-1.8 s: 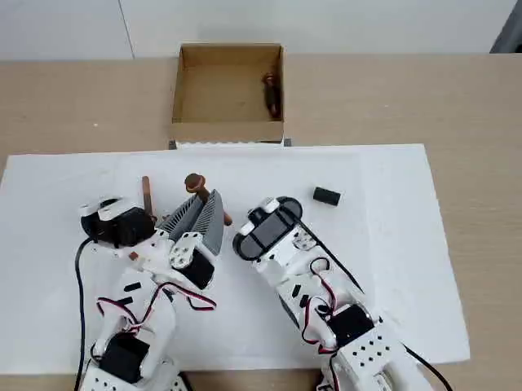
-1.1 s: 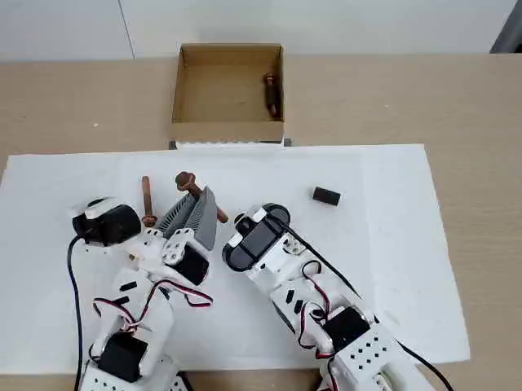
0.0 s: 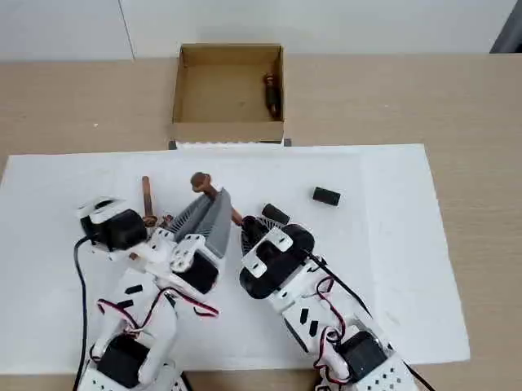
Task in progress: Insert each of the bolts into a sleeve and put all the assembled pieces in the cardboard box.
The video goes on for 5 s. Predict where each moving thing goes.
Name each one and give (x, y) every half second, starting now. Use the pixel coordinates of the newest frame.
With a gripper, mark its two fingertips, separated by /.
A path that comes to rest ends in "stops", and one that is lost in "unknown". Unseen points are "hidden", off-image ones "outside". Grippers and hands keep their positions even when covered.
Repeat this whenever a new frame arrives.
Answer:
copper-coloured bolt: (219, 200) (224, 204) (225, 208) (234, 215) (241, 223) (245, 231) (246, 237) (249, 239) (262, 238) (292, 231) (313, 219)
black sleeve: (253, 227) (251, 235) (250, 235) (250, 235) (250, 235) (248, 235) (246, 237) (249, 238) (256, 239) hidden hidden
left gripper: (210, 192)/(223, 188) (214, 195)/(229, 191) (215, 198)/(230, 195) (224, 204)/(241, 203) (233, 211)/(252, 211) (238, 217)/(258, 220) (237, 211)/(265, 225) (222, 203)/(249, 214) (179, 192)/(185, 193) (163, 208)/(170, 209) (162, 209)/(170, 211)
right gripper: (242, 231)/(259, 218) (237, 235)/(253, 222) (237, 235)/(252, 222) (238, 235)/(253, 221) (239, 235)/(254, 221) (239, 234)/(256, 221) (238, 236)/(254, 223) (240, 236)/(256, 224) (253, 237)/(269, 225) (282, 234)/(299, 227) (301, 223)/(320, 218)

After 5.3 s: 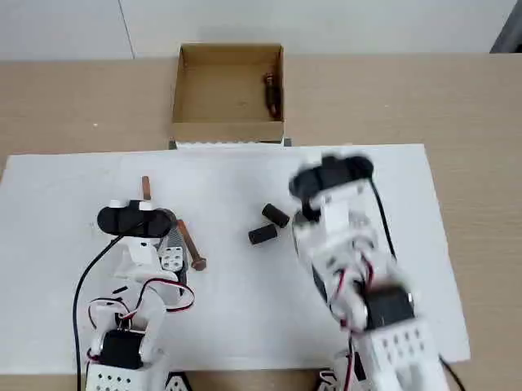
copper-coloured bolt: (311, 208) (280, 135) (260, 94) (258, 102) (259, 105) stops
black sleeve: (311, 210) (280, 137) (262, 93) hidden hidden (259, 108) stops
right gripper: (299, 212)/(318, 207) (272, 140)/(289, 135) (253, 100)/(269, 94) (249, 105)/(267, 97) (252, 107)/(272, 98) (267, 120)/(287, 111) (296, 149)/(315, 139) (317, 192)/(334, 178) (319, 200)/(332, 182) (321, 206)/(331, 186) (320, 204)/(328, 188)

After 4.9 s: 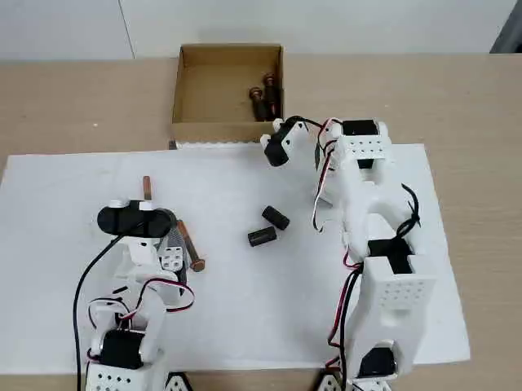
black sleeve: hidden hidden hidden hidden (340, 234) (354, 230) (369, 229) (366, 239) stops
left gripper: (162, 209)/(170, 211) (162, 209)/(170, 211) (162, 209)/(170, 211) (161, 208)/(168, 210) (154, 210)/(162, 212) (144, 217)/(153, 221) (135, 225)/(144, 231) (133, 222)/(153, 239) (133, 228)/(158, 246) (133, 222)/(156, 237) (134, 219)/(155, 232)
right gripper: (323, 204)/(330, 189) (310, 200)/(318, 187) (323, 207)/(331, 193) (336, 231)/(342, 214) (341, 243)/(346, 226) (355, 239)/(359, 222) (369, 238)/(373, 221) (367, 248)/(370, 231) stops

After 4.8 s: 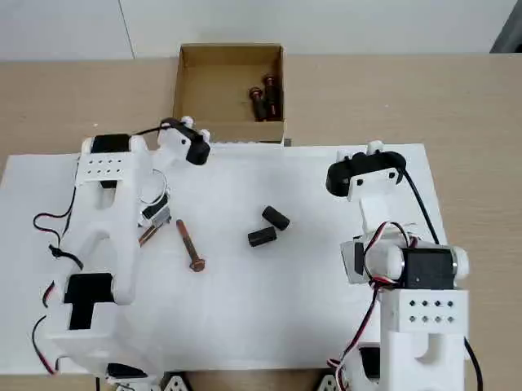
black sleeve: (366, 239) (366, 239) (366, 239) (366, 239) (371, 230) (374, 243) hidden hidden hidden hidden (246, 249)
copper-coloured bolt: (148, 234) (148, 234) (148, 234) (146, 229) (147, 214) (157, 209) (164, 211) (171, 214) (187, 212) (204, 210) (216, 211)
left gripper: (134, 218)/(155, 231) (134, 221)/(156, 233) (135, 223)/(154, 234) (138, 225)/(148, 233) (136, 220)/(144, 228) (147, 211)/(158, 217) (155, 206)/(168, 208) (160, 203)/(175, 202) (174, 201)/(190, 199) (188, 199)/(205, 196) (199, 200)/(217, 197)
right gripper: (367, 248)/(370, 231) (367, 248)/(370, 231) (367, 248)/(370, 231) (367, 248)/(370, 231) (370, 239)/(376, 221) (366, 240)/(381, 232) (342, 238)/(361, 233) (308, 234)/(325, 227) (281, 241)/(297, 232) (254, 248)/(269, 237) (238, 252)/(253, 239)

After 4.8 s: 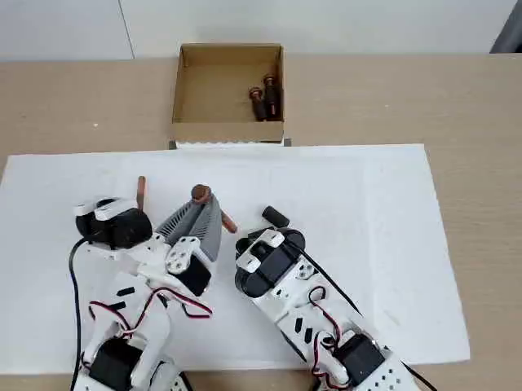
black sleeve: (246, 248) (246, 250) (246, 251) (244, 253) (241, 254) (243, 254) (263, 245) (283, 235) (303, 216) (324, 181) (336, 160)
copper-coloured bolt: (214, 209) (220, 214) (227, 219) (232, 228) (234, 240) (241, 248) (261, 240) (281, 232) (302, 214) (323, 181) (336, 161)
left gripper: (197, 198)/(214, 195) (204, 202)/(221, 199) (211, 207)/(228, 204) (217, 216)/(234, 215) (222, 229)/(238, 229) (221, 238)/(237, 239) (199, 230)/(211, 232) (176, 222)/(186, 225) (161, 219)/(169, 222) (159, 223)/(166, 226) (157, 226)/(165, 228)
right gripper: (238, 253)/(253, 239) (238, 252)/(253, 239) (238, 252)/(252, 238) (237, 253)/(251, 239) (234, 255)/(249, 240) (235, 255)/(251, 240) (254, 246)/(271, 234) (273, 238)/(290, 229) (292, 218)/(310, 211) (310, 181)/(331, 176) (306, 144)/(327, 140)

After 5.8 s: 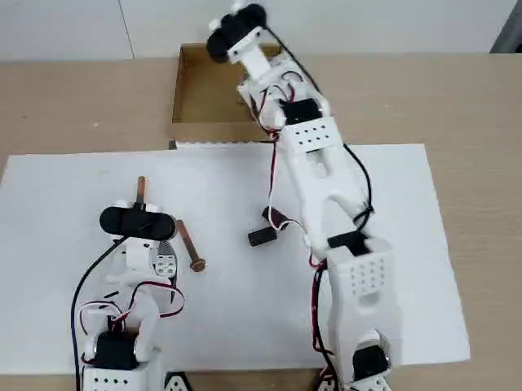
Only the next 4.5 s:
right gripper: (242, 89)/(256, 80) (234, 97)/(249, 87) (232, 96)/(252, 83) (237, 103)/(257, 92) (245, 123)/(265, 112) (255, 152)/(274, 140) (265, 195)/(282, 180) (268, 213)/(283, 197) (268, 226)/(282, 207) (269, 227)/(280, 210)

